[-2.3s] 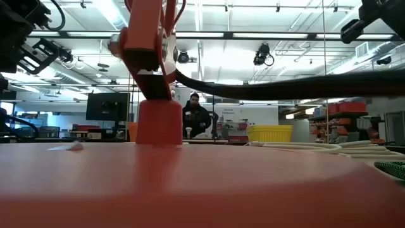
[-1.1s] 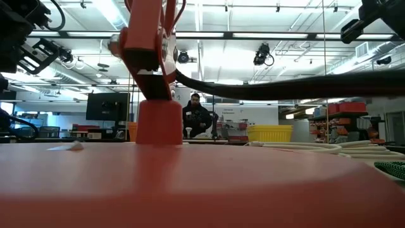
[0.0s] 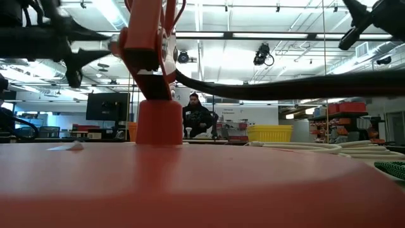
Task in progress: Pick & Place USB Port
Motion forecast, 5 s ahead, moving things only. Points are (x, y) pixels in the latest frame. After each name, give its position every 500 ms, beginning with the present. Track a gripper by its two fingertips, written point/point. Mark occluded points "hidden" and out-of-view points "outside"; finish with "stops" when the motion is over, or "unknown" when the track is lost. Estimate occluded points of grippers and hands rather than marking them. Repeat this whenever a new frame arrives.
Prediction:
robot's left gripper: (113, 54)/(112, 42) (110, 65)/(111, 53) (109, 65)/(111, 54) (109, 63)/(111, 52) (113, 57)/(113, 44) (113, 57)/(113, 45) (114, 52)/(113, 39) (114, 50)/(112, 36) (114, 52)/(112, 38) stops
robot's right gripper: outside (333, 2)/(329, 12) (340, 16)/(338, 24) outside (223, 76)/(225, 77) (191, 106)/(200, 113) (193, 119)/(205, 126) (202, 139)/(215, 147) (209, 128)/(222, 135) (220, 135)/(233, 140) (216, 136)/(230, 141)

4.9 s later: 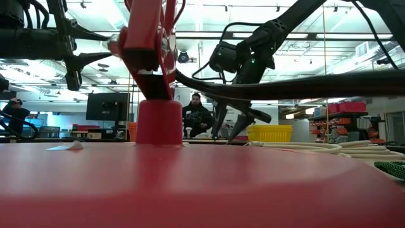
thin dark USB cable: hidden hidden hidden hidden hidden (266, 64) (262, 90) (258, 112) (259, 120) (259, 127) (259, 127)
robot's left gripper: (114, 54)/(113, 41) (114, 54)/(113, 41) (114, 55)/(113, 42) (114, 58)/(113, 45) (114, 59)/(113, 45) (114, 63)/(114, 50) (113, 65)/(114, 53) (113, 67)/(114, 55) (113, 69)/(114, 57) stops
robot's right gripper: (217, 134)/(231, 140) (216, 143)/(230, 151) (215, 149)/(228, 156) (218, 153)/(218, 153) (231, 123)/(231, 123) (273, 66)/(273, 66) (275, 87)/(275, 87) (265, 116)/(265, 116) (270, 121)/(272, 121) (267, 120)/(272, 121) (263, 98)/(267, 102)

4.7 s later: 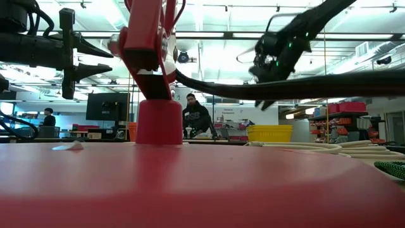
beige coiled cable: (367, 151) (367, 151) (368, 151) (369, 150) (370, 150) (314, 101) (235, 45) (205, 30) (211, 30) stops
robot's left gripper: (113, 69)/(114, 57) (113, 71)/(114, 60) (113, 71)/(114, 59) (113, 71)/(114, 59) (113, 72)/(114, 60) (113, 71)/(114, 59) (115, 43)/(114, 29) (163, 21)/(165, 9) (194, 5)/outside (197, 7)/outside (199, 14)/(201, 2)
robot's right gripper: (255, 105)/(261, 109) (278, 108)/(281, 110) (340, 138)/(340, 139) (339, 144)/(338, 145) (352, 161)/(353, 161) (278, 90)/(278, 90) (220, 29)/(220, 30) (193, 12)/(193, 13) (200, 16)/(200, 16) (202, 23)/(202, 23) (200, 21)/(200, 22)

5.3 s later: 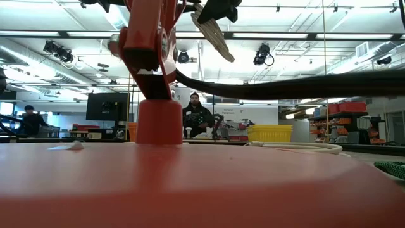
beige coiled cable: (212, 33) hidden hidden hidden hidden hidden hidden hidden hidden hidden (143, 118)
robot's left gripper: (201, 13)/(201, 10) (196, 30)/(197, 28) (177, 54)/(178, 52) (161, 64)/(162, 62) (159, 75)/(160, 73) (165, 79)/(166, 78) (159, 96)/(160, 96) (149, 105)/(153, 101) (147, 108)/(151, 103) (134, 99)/(138, 95) (127, 99)/(132, 93)
robot's right gripper: (199, 20)/(199, 21) (199, 17)/(200, 21) (209, 19)/(212, 24) (210, 21)/(213, 26) (210, 22)/(213, 27) (210, 22)/(214, 28) (212, 25)/(216, 30) stops

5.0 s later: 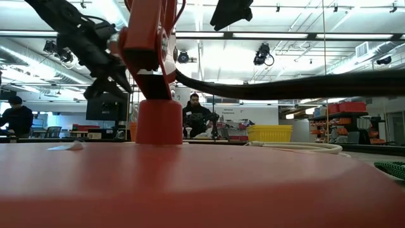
black bundled USB cable: hidden hidden hidden hidden hidden (95, 109) hidden hidden hidden hidden (179, 1)
robot's left gripper: (127, 99)/(132, 93) (77, 112)/(85, 108) (69, 120)/(79, 119) (66, 148)/(78, 148) (79, 158)/(81, 158) (105, 108)/(106, 108) (161, 29)/(162, 28) outside outside outside outside
robot's right gripper: (212, 26)/(216, 30) (215, 28)/(218, 32) (216, 29)/(218, 32) (220, 32)/(221, 34) (220, 30)/(221, 33) (211, 24)/(213, 29) outside outside outside outside outside

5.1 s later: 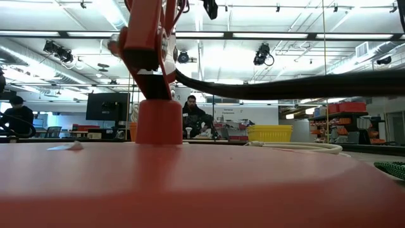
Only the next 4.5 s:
black bundled USB cable: (179, 1) (204, 35) (240, 74) (256, 94) (269, 110) (268, 112) (260, 125) (259, 128) stops
robot's left gripper: outside outside outside (173, 3)/outside (173, 3)/outside (173, 3)/outside (173, 3)/outside (173, 7)/outside stops
robot's right gripper: outside (207, 40)/(207, 40) (242, 77)/(242, 77) (267, 101)/(268, 101) (270, 111)/(270, 111) (270, 111)/(272, 112) (256, 101)/(259, 104) (235, 45)/(235, 55) (291, 106)/(292, 111) (304, 132)/(309, 136)

